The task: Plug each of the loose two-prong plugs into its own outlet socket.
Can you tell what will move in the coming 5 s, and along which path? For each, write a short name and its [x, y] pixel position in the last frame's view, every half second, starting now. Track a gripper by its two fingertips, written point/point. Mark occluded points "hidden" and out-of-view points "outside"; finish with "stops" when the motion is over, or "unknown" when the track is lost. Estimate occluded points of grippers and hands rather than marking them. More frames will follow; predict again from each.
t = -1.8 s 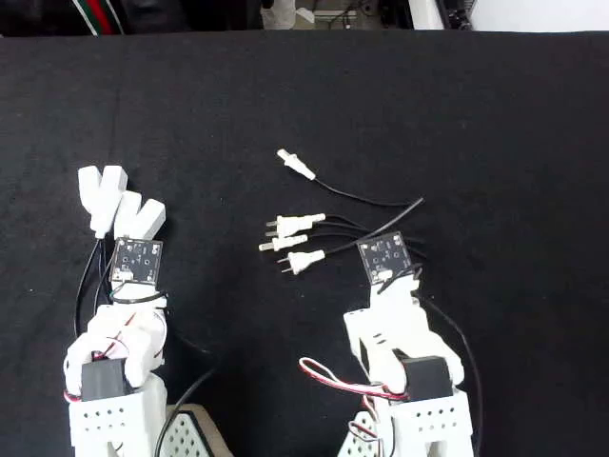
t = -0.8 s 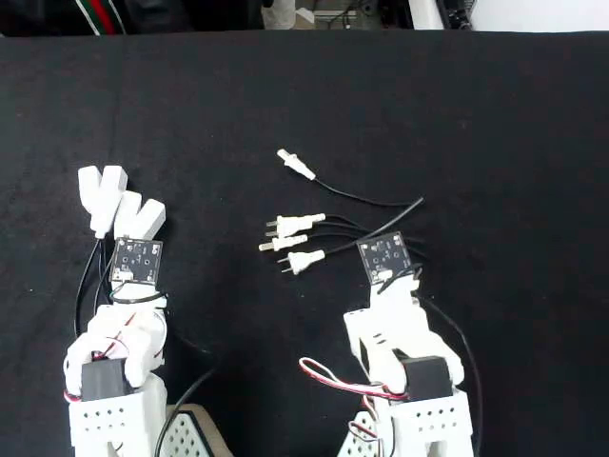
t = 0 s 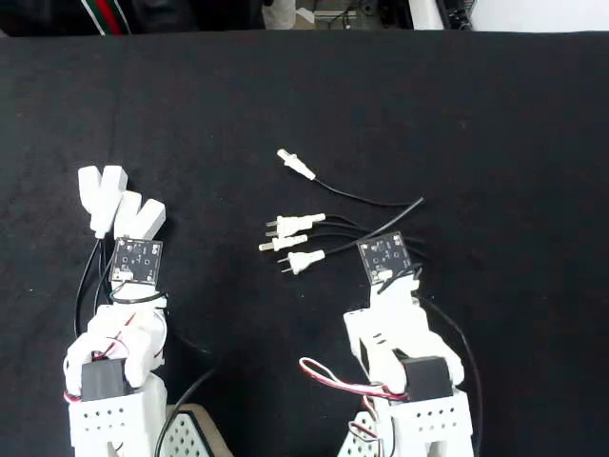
left gripper: [136, 282]/[144, 283] [136, 282]/[144, 283] [136, 282]/[144, 283] [136, 282]/[144, 283] [128, 273]/[138, 274] [115, 239]/[143, 243] [129, 214]/[175, 238] [133, 204]/[182, 227] [133, 202]/[177, 222] [132, 208]/[172, 230] [182, 253]/[213, 273]

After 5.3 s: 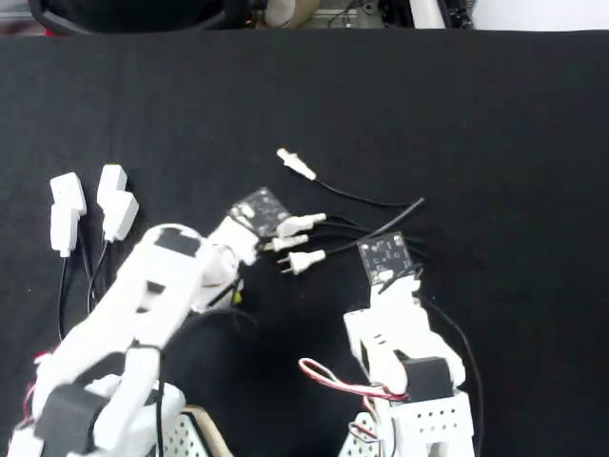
white two-prong plug with cord: [304, 261] [304, 261] [304, 261] [304, 261] [304, 261] [304, 260] [305, 259] [324, 257] [365, 270] [385, 293] [385, 294]
left gripper: [211, 280]/[237, 299] [211, 287]/[253, 318] [187, 288]/[229, 308] [158, 283]/[210, 294] [136, 280]/[194, 284] [136, 289]/[189, 296] [136, 297]/[185, 307] [136, 303]/[182, 314] stops
right gripper: [384, 277]/[376, 280] [384, 277]/[376, 280] [386, 277]/[378, 279] [382, 269]/[368, 263] [374, 262]/[356, 249] [353, 261]/[337, 249] [332, 261]/[318, 249] [336, 255]/[322, 248] [373, 261]/[358, 264] [390, 281]/[374, 289] [400, 287]/[378, 294]

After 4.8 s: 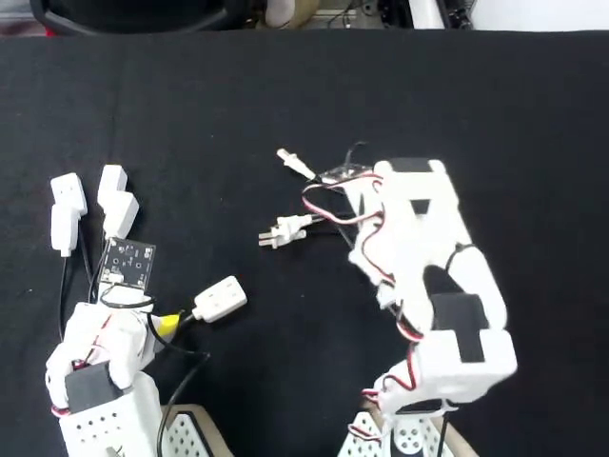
white two-prong plug with cord: [384, 293] [386, 295] [384, 298] [373, 302] [367, 303] hidden [273, 228] [264, 210] [258, 215] [254, 222] [252, 237]
white two-prong plug with cord: [291, 226] [291, 226] [291, 226] [290, 226] [289, 225] [293, 238] hidden hidden hidden hidden [295, 247]
left gripper: [136, 303]/[182, 314] [136, 303]/[183, 315] [136, 303]/[183, 315] [136, 303]/[183, 315] [136, 303]/[183, 315] [150, 304]/[196, 318] [187, 280]/[234, 294] [201, 249]/[217, 242] [213, 247]/[228, 242] [214, 249]/[227, 243] [217, 255]/[228, 249]
right gripper: [392, 281]/[372, 288] [407, 294]/[384, 301] [401, 296]/[381, 304] [386, 299]/[367, 306] [377, 299]/[360, 305] [364, 278]/[348, 286] [280, 223]/[263, 231] [271, 208]/[251, 213] [265, 214]/[245, 219] [262, 221]/[241, 227] [260, 235]/[239, 241]

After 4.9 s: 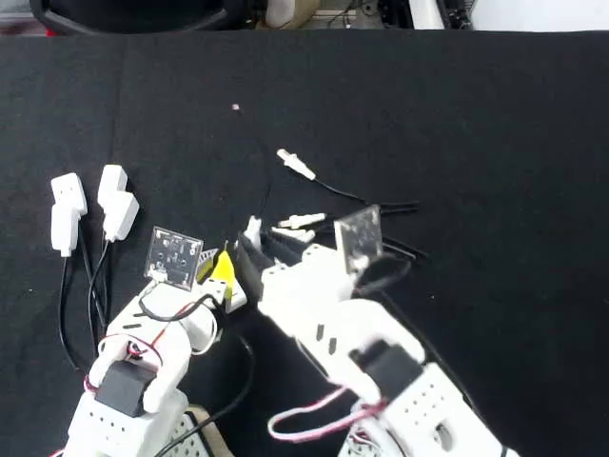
white socket with black cord: [220, 300] [220, 300] [220, 300] [220, 300] [220, 300] [218, 298] [220, 299] [221, 300] [281, 303] [412, 297] [507, 286]
white two-prong plug with cord: [253, 232] [247, 255] [246, 271] [248, 276] hidden hidden hidden hidden hidden hidden hidden
left gripper: [215, 250]/[226, 244] [225, 271]/[232, 272] [206, 248]/[216, 242] [166, 257]/[177, 255] [115, 279]/[125, 280] [95, 286]/[105, 286] [99, 284]/[108, 284] [102, 283]/[112, 283] [104, 283]/[113, 283] [107, 282]/[117, 282] [110, 281]/[119, 282]
right gripper: [262, 231]/[240, 236] [255, 251]/[234, 261] [246, 263]/[231, 272] [249, 269]/[235, 279] [255, 268]/[242, 279] [250, 272]/[237, 282] [244, 276]/[231, 287] [241, 280]/[228, 290] [297, 283]/[283, 292] [429, 282]/[414, 284] [523, 278]/[511, 273]

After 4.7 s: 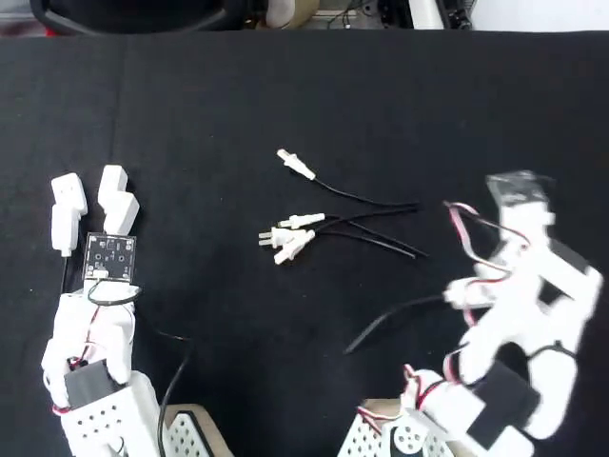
white socket with black cord: [473, 291] [530, 283] [588, 275] [599, 273] stops
white two-prong plug with cord: [295, 247] [295, 247] [295, 247] [295, 247] [295, 247] [295, 247] [295, 249] [299, 256] [310, 269] [318, 274] [318, 274]
right gripper: [491, 281]/[476, 277] [545, 276]/[535, 270] [598, 270]/[593, 262] [607, 263]/[606, 248] [457, 222]/[430, 221] [317, 220]/[287, 215] [311, 240]/[285, 231] [310, 251]/[290, 246] [320, 259]/[302, 266] [326, 266]/[308, 271] [325, 259]/[305, 266]

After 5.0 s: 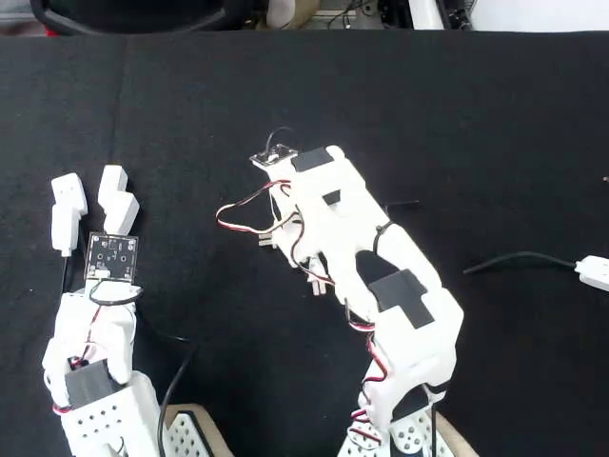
white two-prong plug with cord: [318, 274] [318, 273] [319, 272] [319, 272] [319, 272] [319, 273] [320, 275] [319, 277] [310, 278] [301, 279] [292, 271]
left gripper: [110, 281]/[120, 282] [110, 281]/[120, 282] [110, 281]/[120, 282] [110, 281]/[120, 282] [110, 281]/[120, 282] [110, 281]/[120, 282] [110, 281]/[120, 282] [111, 281]/[121, 282] [116, 280]/[126, 282] [122, 280]/[131, 282] [143, 278]/[153, 279]
right gripper: [325, 259]/[305, 266] [325, 257]/[305, 264] [325, 255]/[304, 262] [326, 257]/[304, 263] [327, 258]/[306, 264] [328, 260]/[307, 266] [328, 263]/[309, 269] [327, 265]/[309, 271] [318, 268]/[301, 274] [310, 271]/[293, 278] [301, 265]/[284, 272]

